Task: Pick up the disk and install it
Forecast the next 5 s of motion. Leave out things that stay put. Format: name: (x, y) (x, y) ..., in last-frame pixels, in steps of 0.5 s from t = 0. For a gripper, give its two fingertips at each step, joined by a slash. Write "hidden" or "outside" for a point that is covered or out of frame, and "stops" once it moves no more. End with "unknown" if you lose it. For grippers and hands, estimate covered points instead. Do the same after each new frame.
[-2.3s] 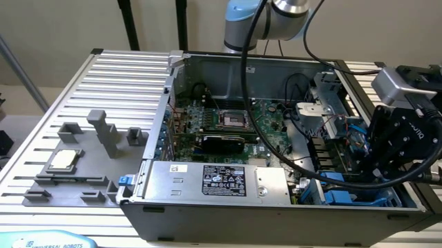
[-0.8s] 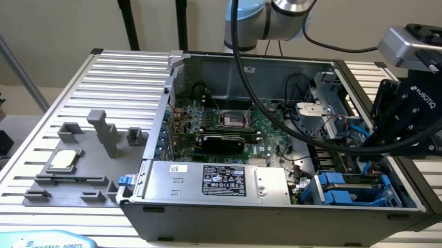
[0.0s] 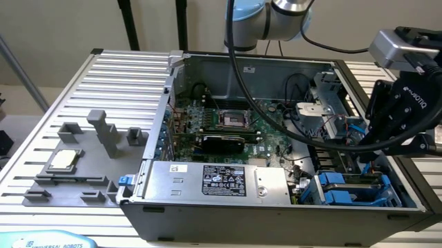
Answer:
gripper: (363, 151)/(367, 159) (362, 153)/(366, 161) (362, 155)/(364, 161) (360, 157)/(361, 160) (354, 157)/(356, 161) (354, 160)/(355, 163) (353, 162)/(354, 166) (353, 165)/(354, 168) (354, 168)/(355, 171) (355, 170)/(356, 173) (356, 171)/(358, 174)

